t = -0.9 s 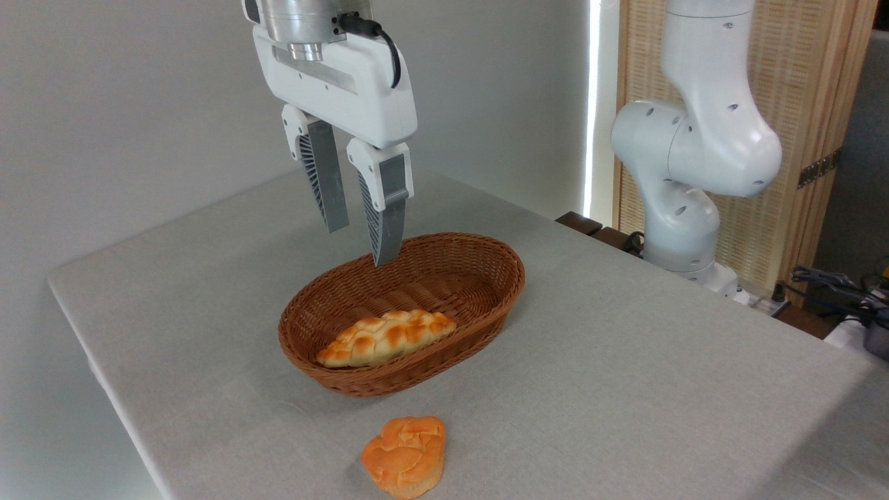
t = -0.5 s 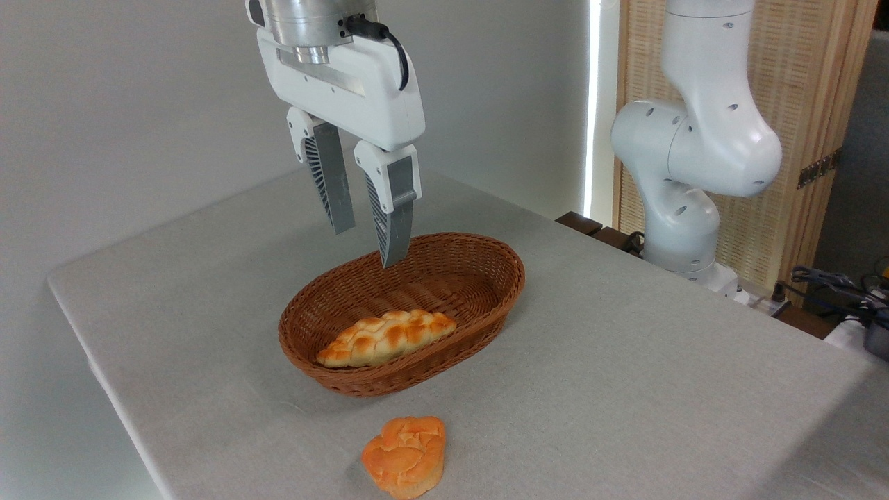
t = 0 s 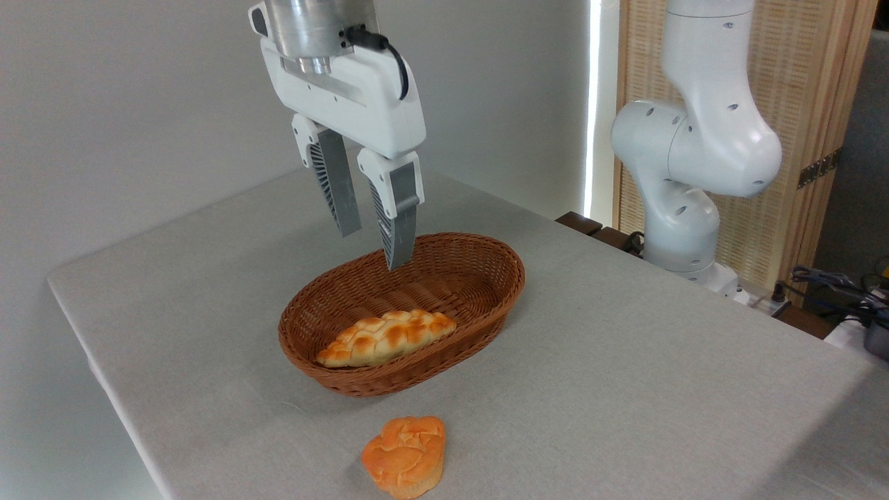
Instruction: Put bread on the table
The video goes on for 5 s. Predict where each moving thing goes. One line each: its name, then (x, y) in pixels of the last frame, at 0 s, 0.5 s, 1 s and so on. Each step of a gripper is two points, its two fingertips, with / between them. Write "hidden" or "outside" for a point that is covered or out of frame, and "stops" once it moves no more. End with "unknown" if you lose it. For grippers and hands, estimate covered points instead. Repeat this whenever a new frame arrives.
long braided bread: (386, 339) (386, 339) (386, 339) (386, 340) (386, 342) (387, 341) (411, 328) (469, 297) (531, 344) (551, 385) (563, 414)
robot gripper: (350, 233)/(399, 267) (366, 270)/(406, 303) (381, 307)/(414, 340) (390, 325)/(416, 354) (393, 329)/(415, 353) (398, 333)/(413, 347) (425, 320)/(435, 328) (484, 285)/(494, 292) (546, 332)/(557, 340) (567, 372)/(578, 382) (563, 382)/(586, 400)

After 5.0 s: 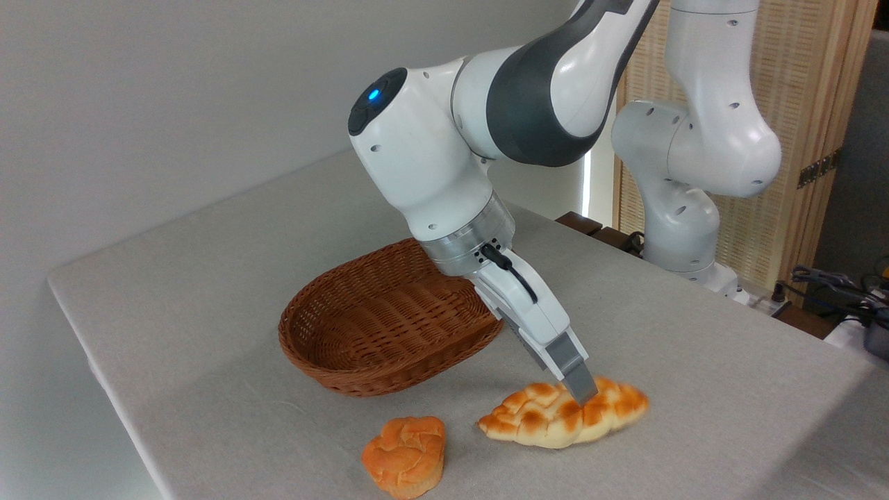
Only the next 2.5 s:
robot gripper: (563, 382)/(586, 400) (451, 293)/(493, 324) (372, 238)/(425, 276) (341, 236)/(394, 273) stops

